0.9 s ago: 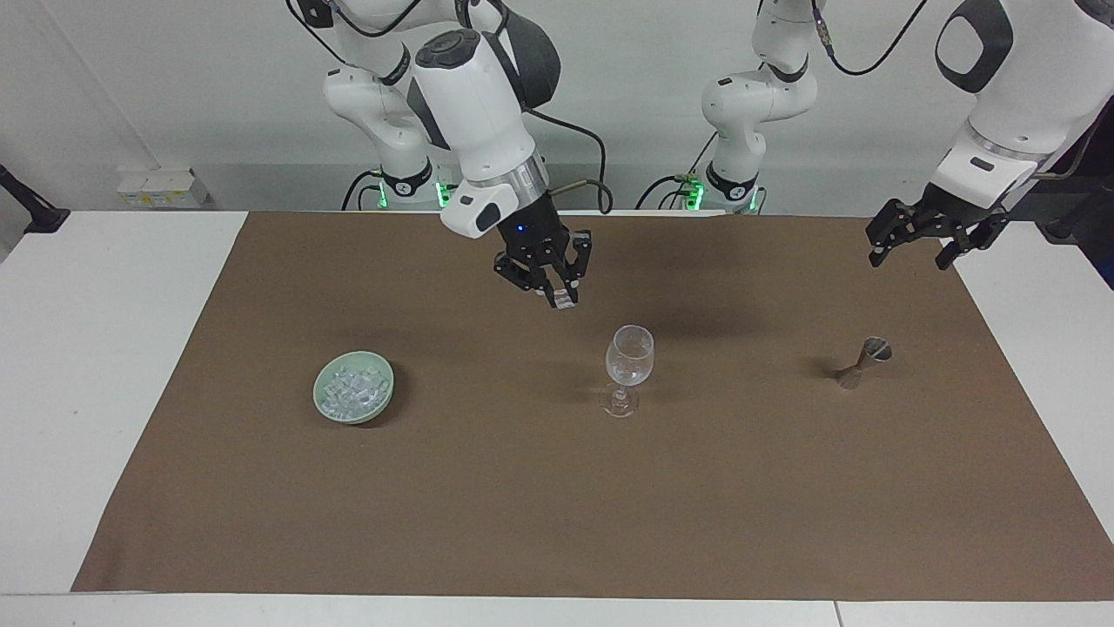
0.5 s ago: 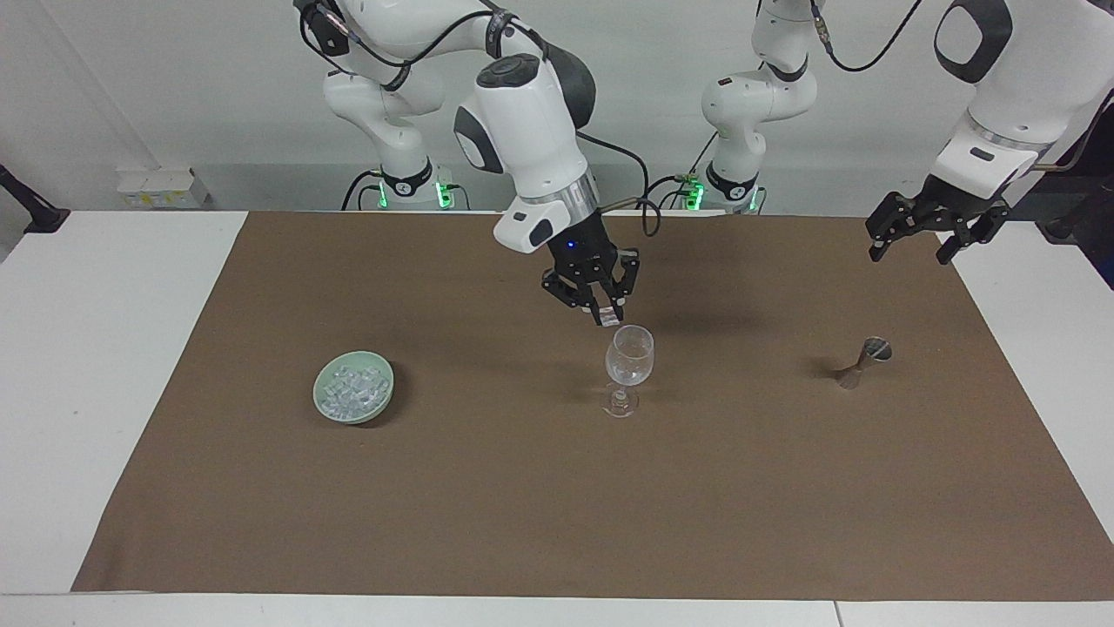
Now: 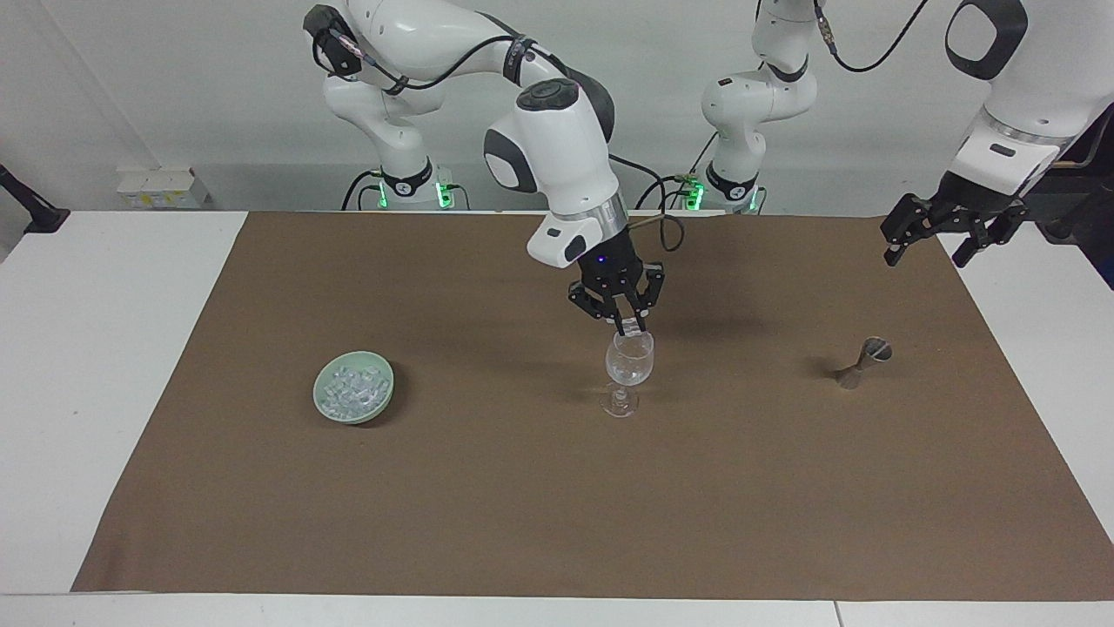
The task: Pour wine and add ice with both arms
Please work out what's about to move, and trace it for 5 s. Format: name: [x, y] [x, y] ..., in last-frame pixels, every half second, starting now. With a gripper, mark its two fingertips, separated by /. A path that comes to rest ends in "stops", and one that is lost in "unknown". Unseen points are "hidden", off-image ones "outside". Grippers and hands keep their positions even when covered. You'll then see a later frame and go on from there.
clear ice cube: [630, 326] [635, 333] [637, 342] [635, 351] [631, 368] stops
robot's left gripper: [892, 261]/[956, 262] [903, 268]/[965, 267] [913, 272]/[975, 270] [923, 272]/[983, 269] stops
robot's right gripper: [623, 333]/[640, 329] [628, 340]/[644, 337] [631, 349]/[647, 345] [621, 350]/[655, 342] [611, 348]/[663, 337] [512, 337]/[575, 336] [403, 296]/[467, 305] [295, 233]/[358, 245] [230, 198]/[290, 210] [235, 195]/[295, 204] [240, 195]/[300, 203]

